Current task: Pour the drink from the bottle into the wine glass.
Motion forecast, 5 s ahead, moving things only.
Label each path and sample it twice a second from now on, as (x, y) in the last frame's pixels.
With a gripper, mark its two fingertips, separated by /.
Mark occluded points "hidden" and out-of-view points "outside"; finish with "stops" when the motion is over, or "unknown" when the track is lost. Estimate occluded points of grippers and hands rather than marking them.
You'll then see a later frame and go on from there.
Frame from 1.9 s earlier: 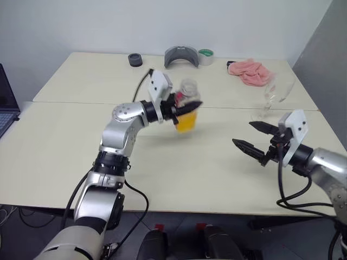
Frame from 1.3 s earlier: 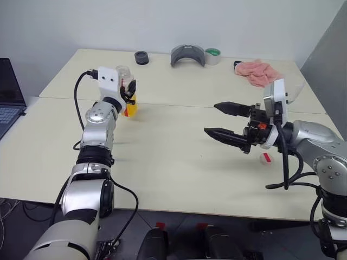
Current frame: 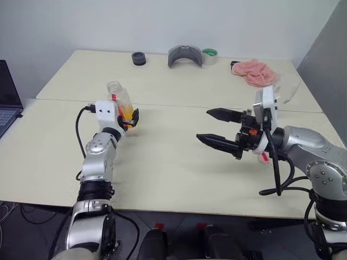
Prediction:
wine glass: (281, 97) (281, 97) (274, 97) (273, 97) (266, 97) (215, 99) (156, 104) (162, 110) (169, 116) (173, 118) (174, 118)
left gripper: (110, 107)/(138, 108) (117, 125)/(148, 129) (179, 125)/(195, 144) (176, 117)/(191, 137) (169, 118)/(185, 138) (145, 140)/(166, 156) (114, 169)/(140, 181) (114, 167)/(140, 178) (114, 164)/(140, 175) (113, 149)/(138, 156) (110, 131)/(134, 134)
right gripper: (196, 135)/(206, 112) (226, 135)/(243, 124) (249, 121)/(272, 116) (252, 109)/(272, 107) (251, 108)/(263, 107) (210, 113)/(215, 110) (156, 121)/(162, 117) (167, 131)/(175, 122) (178, 141)/(189, 128) (199, 156)/(207, 136) (214, 167)/(219, 141)

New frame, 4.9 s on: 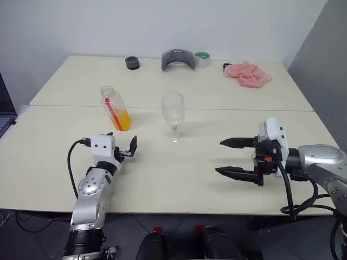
clear bottle of orange drink: (117, 108) (117, 108) (117, 108) (120, 107) (120, 107) (122, 100) (136, 74) (143, 76) (151, 76) (158, 76) (159, 74)
left gripper: (112, 132)/(136, 135) (101, 125)/(125, 128) (102, 114)/(127, 118) (110, 105)/(133, 108) (111, 103)/(131, 106) (114, 96)/(132, 100) (130, 71)/(148, 79) (145, 67)/(156, 81) (158, 66)/(158, 81) (167, 66)/(162, 82) (167, 64)/(160, 80)
right gripper: (215, 169)/(220, 143) (208, 159)/(215, 134) (205, 153)/(213, 129) (203, 148)/(212, 124) (203, 147)/(213, 123) (201, 136)/(212, 113) (197, 116)/(212, 94) (189, 116)/(205, 95) (187, 113)/(203, 93) (186, 112)/(203, 92) (186, 111)/(203, 91)

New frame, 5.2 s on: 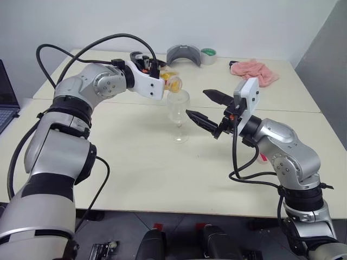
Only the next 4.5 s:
clear bottle of orange drink: (159, 73) (157, 68) (156, 66) (155, 65) (154, 64) (158, 64) (133, 26) (108, 97) (120, 113) (121, 114)
left gripper: (167, 63)/(159, 80) (165, 58)/(158, 75) (165, 54)/(157, 72) (164, 54)/(156, 71) (164, 53)/(155, 71) (168, 51)/(162, 70) (125, 23)/(146, 28) (98, 93)/(119, 94) (109, 109)/(131, 110) (108, 115)/(136, 116)
right gripper: (185, 110)/(203, 91) (185, 110)/(203, 91) (185, 110)/(202, 91) (185, 110)/(202, 91) (185, 109)/(203, 91) (184, 109)/(202, 91) (187, 123)/(201, 102) (205, 170)/(210, 143) (203, 164)/(210, 139) (202, 161)/(210, 136)

